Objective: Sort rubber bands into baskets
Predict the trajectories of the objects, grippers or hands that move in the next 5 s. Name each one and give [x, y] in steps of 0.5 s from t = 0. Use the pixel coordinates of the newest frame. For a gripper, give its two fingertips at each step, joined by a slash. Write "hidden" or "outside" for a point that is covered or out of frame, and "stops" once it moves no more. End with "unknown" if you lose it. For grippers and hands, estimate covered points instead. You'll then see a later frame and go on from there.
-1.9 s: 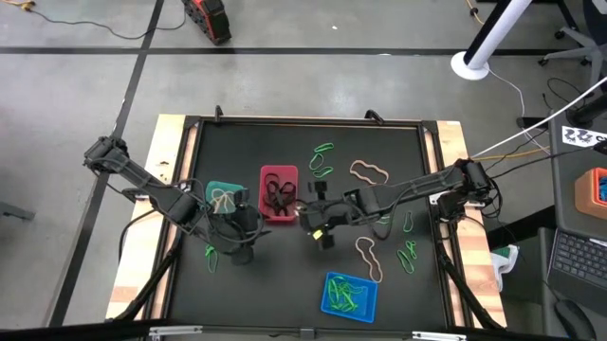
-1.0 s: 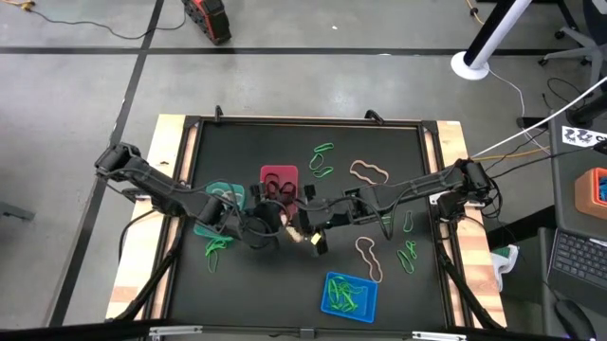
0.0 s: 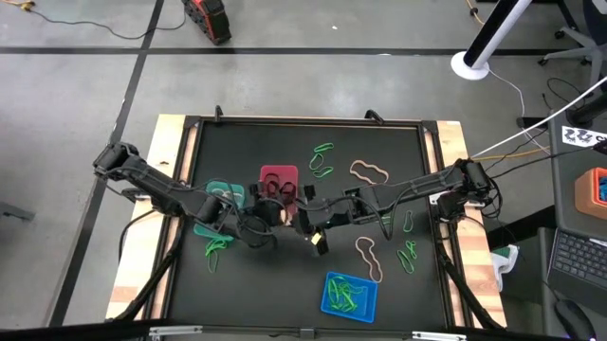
beige rubber band: [287, 222] [257, 219] [231, 213] [224, 211] stops
left gripper: [285, 219]/[285, 223] [254, 211]/[255, 214] [230, 204]/[230, 208] [224, 201]/[224, 212] [224, 206]/[221, 222] [230, 233]/[223, 246] [235, 249]/[226, 262] [234, 251]/[225, 263] [226, 254]/[215, 264] [221, 257]/[210, 265] [220, 257]/[209, 265]
right gripper: [290, 216]/[293, 229] [294, 218]/[297, 232] [296, 220]/[299, 234] [297, 221]/[300, 235] [297, 221]/[300, 235] [300, 224]/[304, 238] [306, 235]/[310, 249] [311, 250]/[317, 264] [318, 261]/[324, 275] stops

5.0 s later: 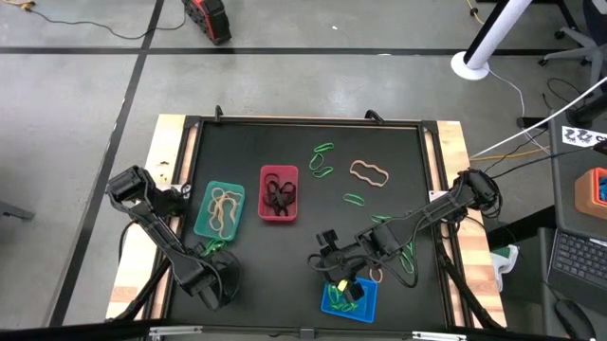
left gripper: [220, 257]/[209, 265] [218, 259]/[208, 266] [215, 260]/[211, 264] [220, 264]/[216, 268] [233, 260]/[229, 264] [237, 255]/[234, 259] [236, 255]/[233, 259] [254, 265]/[252, 269] [272, 267]/[270, 271] [290, 270]/[288, 273] [307, 272]/[306, 276]
right gripper: [319, 262]/[325, 276] [319, 262]/[325, 276] [319, 262]/[325, 276] [320, 266]/[326, 279] [323, 272]/[330, 286] [324, 275]/[331, 288] [324, 275]/[331, 288] [324, 275]/[331, 288] [325, 277]/[331, 290] stops

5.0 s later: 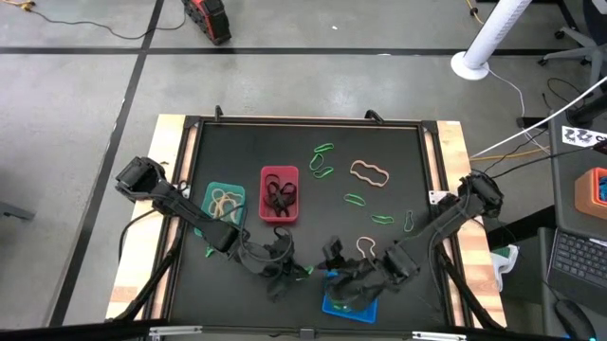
green rubber band: [305, 274] [306, 274] [307, 274] [308, 275] [309, 275] [313, 277] [333, 286] [341, 290] stops
right gripper: [325, 280]/[331, 294] [315, 276]/[320, 289] [307, 272]/[312, 285] [308, 274]/[312, 284] [309, 276]/[312, 282] [314, 280]/[316, 284] [334, 291]/[336, 295] [341, 294]/[345, 302] [342, 289]/[348, 301] [352, 269]/[359, 281] [365, 224]/[368, 237]

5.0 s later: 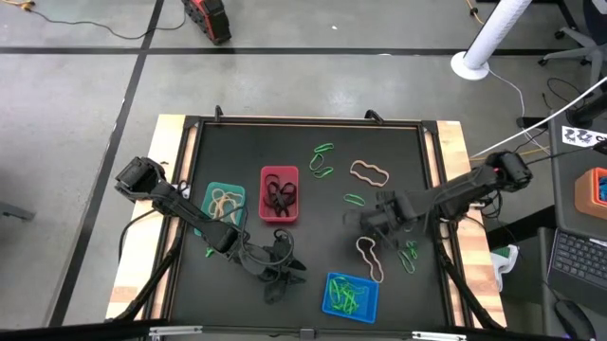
green rubber band: hidden hidden hidden hidden hidden hidden hidden [352, 299] [346, 299] [340, 299] [336, 298]
right gripper: [364, 224]/[368, 238] [373, 216]/[376, 230] [377, 214]/[379, 227] [378, 218]/[379, 222] [373, 216]/[374, 220] [365, 223]/[366, 227] [359, 265]/[361, 269] [358, 296]/[360, 301] [355, 293]/[359, 300] [353, 289]/[357, 300] [351, 276]/[357, 289]

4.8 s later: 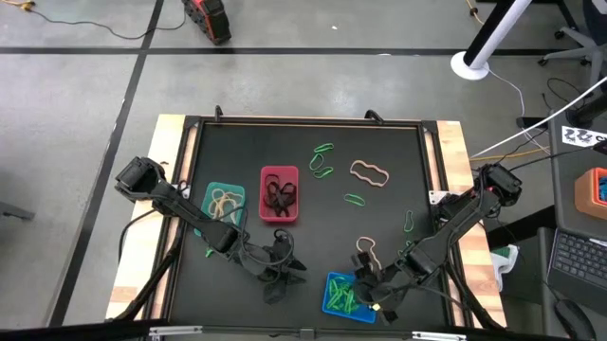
beige rubber band: [369, 260] [369, 260] [369, 260] [369, 260] [369, 260] [369, 260] hidden hidden [314, 255] stops
left gripper: [306, 268]/[306, 281] [306, 268]/[306, 281] [306, 268]/[306, 281] [306, 268]/[306, 281] [307, 268]/[306, 281] [307, 267]/[306, 280] [309, 263]/[308, 276] [311, 254]/[311, 267] [311, 244]/[311, 258] [310, 243]/[310, 254] [309, 245]/[309, 252]
right gripper: [351, 287]/[357, 299] [350, 255]/[357, 268] [349, 241]/[356, 253] [356, 242]/[362, 253] [359, 245]/[363, 253] [360, 247]/[362, 251] [336, 245]/[338, 249] [317, 245]/[318, 249] [310, 246]/[311, 250] stops

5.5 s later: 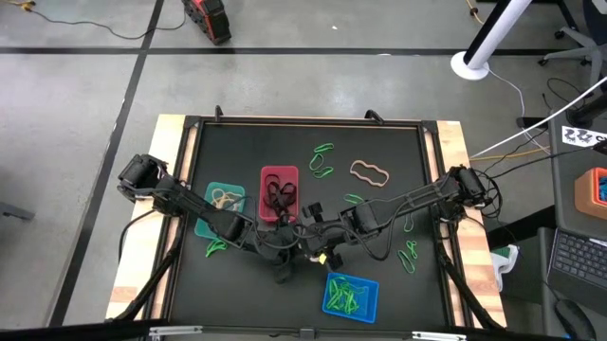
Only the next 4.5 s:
beige rubber band: [312, 255] [309, 256] [302, 255] [278, 237] [241, 215] [226, 213] stops
left gripper: [307, 246]/[307, 250] [303, 248]/[303, 252] [295, 247]/[295, 251] [270, 230]/[270, 234] [233, 204]/[234, 208] [223, 200]/[224, 205] [227, 201]/[225, 210] [226, 203]/[222, 218] [225, 223]/[218, 237] [234, 243]/[225, 256]

